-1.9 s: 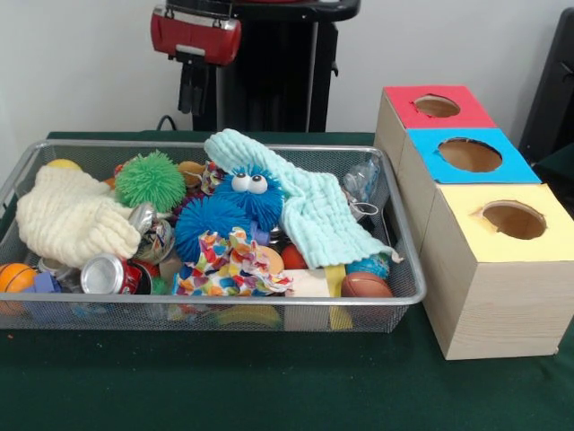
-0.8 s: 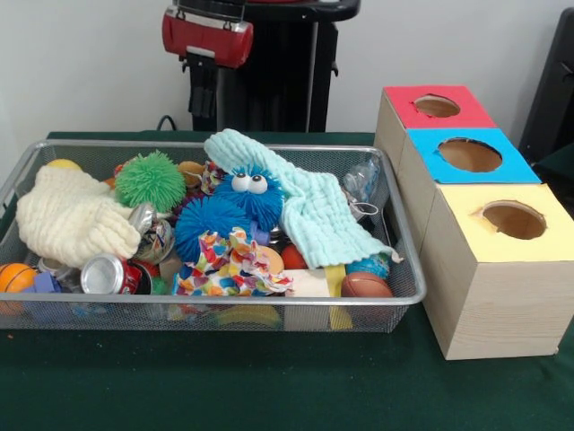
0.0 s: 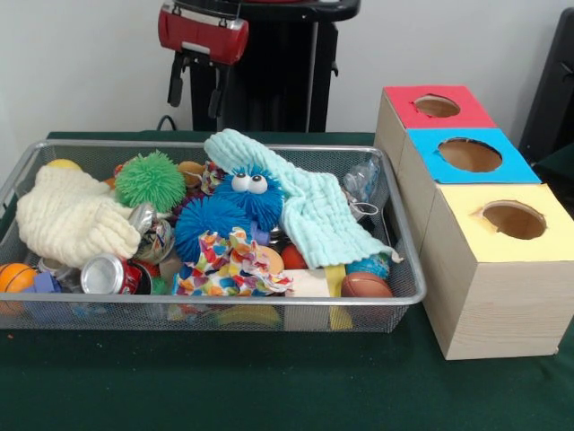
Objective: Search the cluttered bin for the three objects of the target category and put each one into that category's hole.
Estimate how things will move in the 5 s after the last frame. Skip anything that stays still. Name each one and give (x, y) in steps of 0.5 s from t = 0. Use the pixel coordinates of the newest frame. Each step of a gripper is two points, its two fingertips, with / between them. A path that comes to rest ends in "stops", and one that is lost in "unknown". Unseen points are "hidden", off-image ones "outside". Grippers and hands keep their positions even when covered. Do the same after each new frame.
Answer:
small brown plush monkey: (187, 177) (187, 177) (187, 177) (187, 177) (187, 177) (188, 177) (191, 177) (197, 175) (200, 168) (192, 157) (172, 122)
green spiky ball: (150, 182) (150, 182) (150, 182) (150, 182) (150, 182) (152, 182) (153, 181) (158, 181) (166, 180) stops
gripper: (205, 114)/(174, 105) (183, 128)/(154, 120) (171, 147)/(143, 138) (191, 163)/(164, 156) (202, 174)/(175, 169) (200, 182)/(173, 176) (201, 181)/(174, 175) (208, 168)/(194, 165) (205, 162)/(205, 162) (199, 155)/(199, 155) (171, 112)/(171, 112)

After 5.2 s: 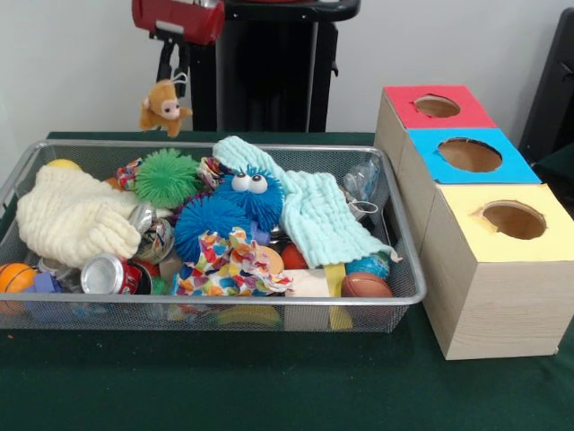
small brown plush monkey: (164, 109) (187, 69) (321, 34) (395, 26) (423, 37) (410, 66) (428, 66) (419, 61) (408, 52) (415, 42) (426, 47)
gripper: (163, 92)/(163, 92) (185, 51)/(185, 51) (337, 9)/(337, 9) outside (424, 19)/(424, 19) (411, 52)/(411, 52) (430, 52)/(430, 52) (422, 52)/(422, 52) (410, 36)/(410, 36) (419, 27)/(419, 27) (430, 30)/(430, 30)

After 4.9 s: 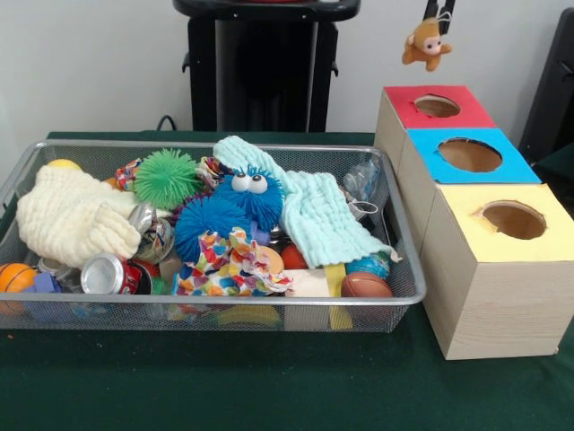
small brown plush monkey: (425, 46) (429, 56) (423, 77) (430, 94) (443, 94) (445, 96) (437, 99) hidden hidden hidden hidden
gripper: (429, 29)/(429, 29) (431, 37)/(431, 37) (426, 61)/(426, 61) (435, 77)/(435, 77) (453, 78)/(453, 78) (448, 80)/(448, 80) (445, 93)/(420, 83) (440, 85)/(415, 74) (425, 57)/(400, 45) (338, 70)/(316, 58) (266, 88)/(244, 76)

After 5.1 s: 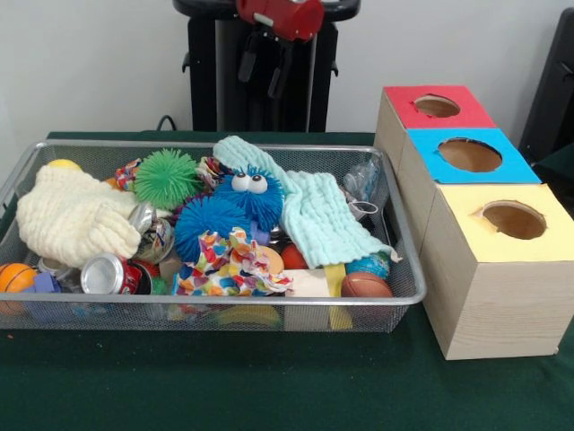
gripper: (264, 90)/(242, 78) (253, 101)/(228, 90) (223, 107)/(199, 96) (199, 116)/(175, 105) (207, 143)/(182, 134) (208, 162)/(184, 154) (200, 168)/(177, 160) (205, 169)/(181, 162) (212, 173)/(198, 169) (211, 175)/(211, 175) (242, 160)/(242, 160)

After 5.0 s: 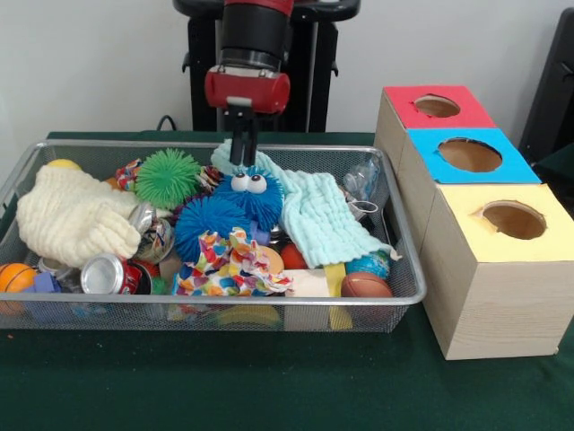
gripper: (244, 159)/(244, 159) (277, 132)/(269, 131) (267, 131)/(237, 124) (277, 140)/(249, 131) (286, 151)/(260, 142) (257, 145)/(231, 135) (233, 142)/(206, 131) (208, 151)/(182, 140) (224, 172)/(197, 164) (267, 183)/(238, 178) (289, 181)/(260, 176)

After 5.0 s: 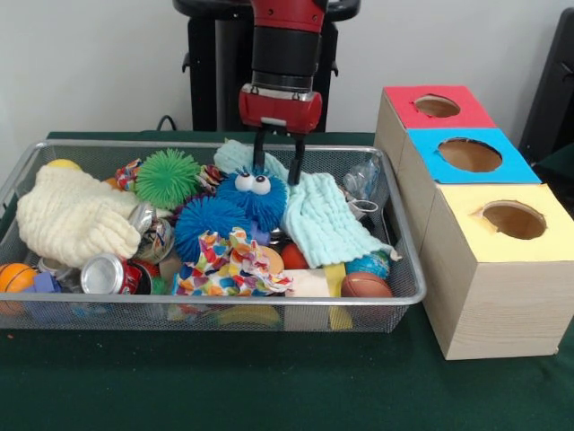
mint green cloth: (309, 207) (309, 206) (311, 205) (311, 201) (313, 201) (315, 203) (319, 193) (345, 178) (394, 173) (416, 176) (379, 226)
gripper: (286, 181)/(258, 176) (300, 185)/(273, 180) (304, 185)/(277, 181) (287, 172)/(277, 170) (277, 174)/(277, 174) (287, 158)/(287, 158) (302, 121)/(302, 121) (357, 112)/(357, 112) (432, 104)/(432, 104) (452, 106)/(452, 106) (455, 126)/(417, 123)

